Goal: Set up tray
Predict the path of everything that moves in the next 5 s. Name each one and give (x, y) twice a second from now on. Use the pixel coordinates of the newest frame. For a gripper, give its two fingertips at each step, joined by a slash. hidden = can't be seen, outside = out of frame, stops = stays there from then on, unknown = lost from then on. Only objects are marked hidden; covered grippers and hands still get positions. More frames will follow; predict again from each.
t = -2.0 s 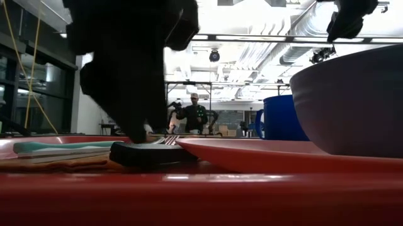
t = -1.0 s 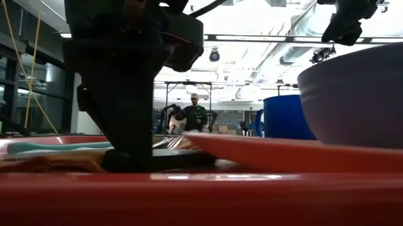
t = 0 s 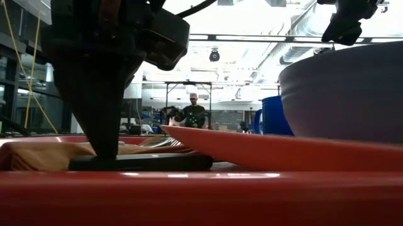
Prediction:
black-handled knife: (165, 163) (157, 160) (150, 158) (147, 158) (144, 158) stops
pink plate: (293, 151) (286, 151) (280, 151) (280, 151) (281, 152) (282, 153) stops
purple bowl: (351, 94) (342, 98) (334, 101) (334, 102) (334, 103) (335, 103) stops
orange cloth napkin: (85, 156) (76, 154) (69, 153) stops
grey-handled fork: (100, 148) (97, 147) (94, 146) stops
robot's left gripper: (95, 179)/(95, 179) (71, 169)/(72, 170) (96, 138)/(98, 135) (107, 126)/(110, 119) (91, 137)/(108, 128) (88, 158)/(113, 155) (84, 169)/(109, 167) (90, 157)/(115, 154) (107, 140)/(137, 128) (99, 140)/(126, 131) (93, 145)/(119, 137)

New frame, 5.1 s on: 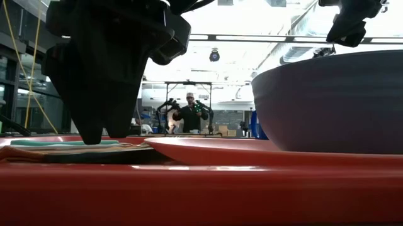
black-handled knife: (142, 158) (142, 158) (142, 158) (142, 158) (142, 158) (131, 145) (132, 138) (108, 133) (89, 131) (93, 136) (97, 141)
pink plate: (285, 154) (285, 154) (285, 154) (298, 152) (296, 153) (290, 151) (300, 148) (289, 150) (281, 152) stops
purple bowl: (338, 103) (338, 103) (338, 103) (353, 100) (351, 103) (344, 102) (355, 89) (343, 97) (334, 103) stops
orange cloth napkin: (71, 154) (71, 154) (71, 154) (79, 153) (79, 153) (76, 147) (84, 149) (80, 150) (77, 151) stops
grey-handled fork: (91, 146) (91, 146) (91, 146) (91, 146) (91, 146) (91, 144) (91, 144) (89, 144) (89, 143) (92, 139) (95, 135)
robot's left gripper: (91, 146)/(117, 138) (83, 168)/(109, 167) (80, 180)/(98, 185) (83, 182)/(85, 184) (83, 178)/(85, 179) (78, 147)/(81, 149) (86, 141)/(89, 142) (64, 133)/(68, 135) (38, 130)/(41, 132) (33, 144)/(36, 146) (54, 145)/(55, 147)

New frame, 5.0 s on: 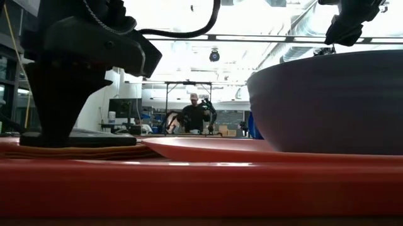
black-handled knife: (98, 141) (93, 141) (88, 144) stops
teal-handled spoon: (76, 143) (82, 142) stops
grey-handled fork: (94, 135) (104, 132) (106, 136) stops
robot's left gripper: (52, 145)/(54, 148) (44, 144)/(45, 149) (53, 110)/(56, 123) (37, 98)/(36, 98) (4, 129)/(4, 129) (133, 18)/(133, 18) outside outside outside outside outside
robot's right gripper: (327, 42)/(327, 42) (326, 42)/(326, 42) (326, 42)/(326, 42) (326, 42)/(326, 42) (320, 35)/(320, 35) (257, 29)/(257, 29) (202, 56)/(202, 56) (154, 88)/(154, 88) (154, 122)/(154, 122) (141, 115)/(141, 115) (113, 102)/(113, 102)

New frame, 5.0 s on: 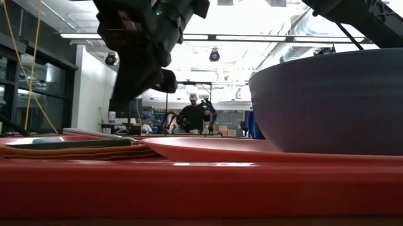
teal-handled spoon: (85, 142) (85, 142) (85, 142) (85, 142) (80, 143) (74, 143) stops
grey-handled fork: (106, 136) (106, 136) (106, 136) (105, 136) (95, 135) (78, 132) (67, 135) (60, 137) stops
robot's left gripper: outside outside outside outside outside outside outside outside outside outside (53, 49)/(53, 48)
robot's right gripper: (116, 103)/(116, 103) (98, 87)/(98, 87) (96, 112)/(96, 112) (103, 133)/(103, 133) (93, 139)/(93, 139) (75, 131)/(75, 131) (61, 121)/(61, 121) (125, 91)/(125, 91) (167, 105)/(167, 105) (172, 105)/(172, 105) (200, 9)/(200, 9)

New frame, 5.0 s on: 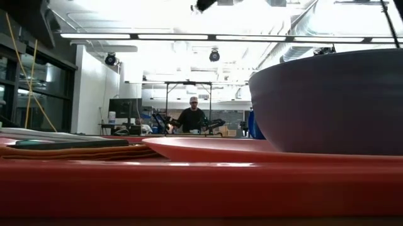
black-handled knife: (87, 144) (87, 144) (87, 144) (86, 145) (80, 146) (72, 147) stops
red tray: (201, 171) (201, 171) (201, 171) (201, 173) (201, 177) stops
teal-handled spoon: (74, 143) (74, 143) (74, 143) (72, 144) (66, 145) (60, 145) stops
grey-handled fork: (60, 137) (60, 137) (60, 137) (59, 137) (55, 138) stops
robot's left gripper: (52, 47)/(52, 46) (41, 86)/(40, 85) (24, 132)/(24, 132) (16, 156)/(15, 156) outside outside (1, 159)/outside (4, 159)/(4, 159) (7, 159)/(6, 159) (6, 159)/(6, 159) (10, 160)/(4, 158)
robot's right gripper: (196, 16)/(196, 16) outside outside outside outside outside (330, 58)/(330, 58) (350, 114)/(350, 114) (341, 140)/(342, 141) (328, 133)/(337, 146) (321, 140)/(330, 152)

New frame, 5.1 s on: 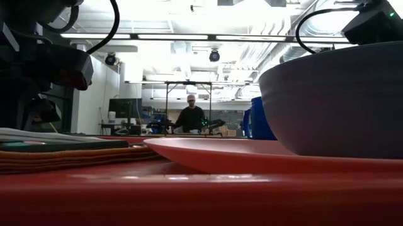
black-handled knife: (74, 146) (74, 146) (73, 146) (72, 146) (70, 146) (65, 146) stops
teal-handled spoon: (62, 145) (62, 145) (61, 145) (60, 145) (59, 144) (56, 144) (55, 144) (55, 144) (55, 144) (55, 144) (66, 108)
grey-handled fork: (54, 138) (54, 138) (53, 138) (52, 138) (51, 138) (47, 138) (45, 139) (45, 139) (45, 139) (45, 139) (58, 99)
robot's left gripper: (10, 160)/(4, 158) (9, 160)/(3, 158) (7, 160)/(2, 158) (0, 161)/outside (16, 156)/(15, 155) outside (1, 124)/outside (130, 82)/(129, 82) (145, 120)/(145, 120) (149, 129)/(149, 129) (143, 150)/(143, 150)
robot's right gripper: (320, 142)/(328, 155) (320, 150)/(324, 156) (320, 153)/(321, 154) (320, 153)/(321, 154) (319, 153)/(320, 154) (318, 152)/(319, 152) (320, 153)/(320, 154) (319, 153)/(320, 154) (317, 151)/(318, 152) stops

